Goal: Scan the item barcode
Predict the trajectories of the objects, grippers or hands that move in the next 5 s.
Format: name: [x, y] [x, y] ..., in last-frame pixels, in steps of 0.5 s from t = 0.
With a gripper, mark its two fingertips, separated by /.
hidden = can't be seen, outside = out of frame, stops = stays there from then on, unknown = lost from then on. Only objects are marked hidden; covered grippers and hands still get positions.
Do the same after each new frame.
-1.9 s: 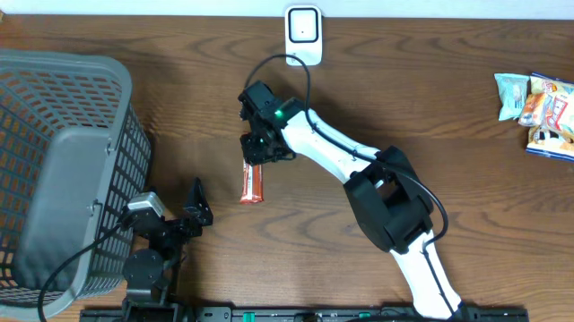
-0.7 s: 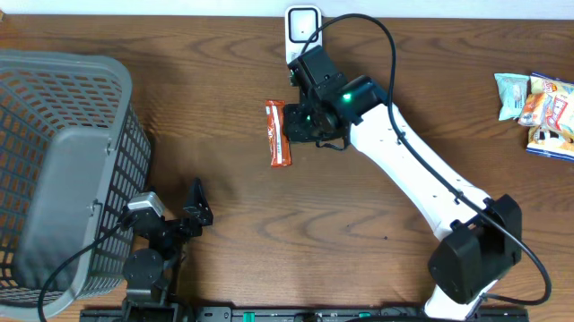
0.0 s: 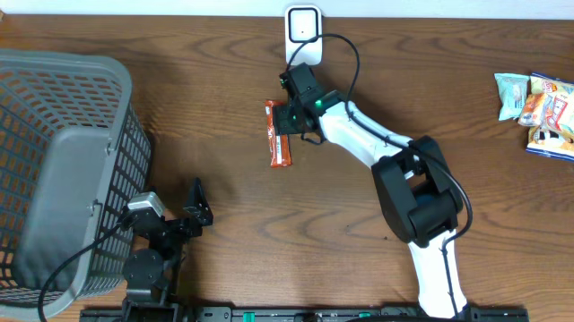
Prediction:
red snack bar: [278, 133] [278, 133] [278, 132] [304, 136] [329, 140] [346, 137] [318, 95] [300, 41] hidden [289, 7] [322, 23]
robot's right gripper: [275, 121]/[297, 119] [265, 128]/[286, 124] [278, 128]/[278, 128] [301, 141]/[301, 141] [321, 120]/[321, 120] [348, 128]/[348, 128] [310, 89]/[310, 89] [304, 36]/[304, 36] outside outside [311, 7]/[311, 7]

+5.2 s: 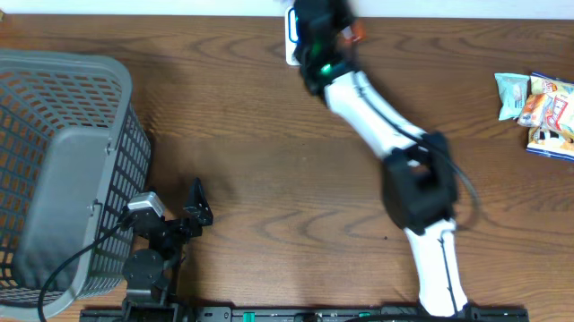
red snack bar: [343, 33] [515, 61] [512, 171] [522, 182] stops
robot's right gripper: outside [520, 78]/[520, 78] [529, 155]/[539, 163] [506, 104]/[546, 134] [511, 111]/[569, 129] [479, 166]/[549, 169] [445, 172]/[509, 164] [425, 177]/[475, 174] [424, 180]/[472, 181] stops

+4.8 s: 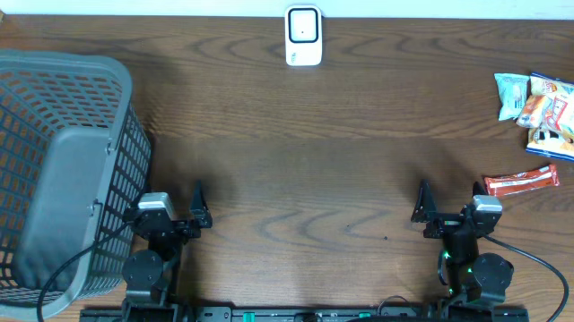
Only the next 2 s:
robot's right gripper: [425, 180]/[472, 182] [425, 180]/[472, 182] [424, 180]/[472, 182] [413, 182]/[460, 180] [403, 184]/[449, 179]

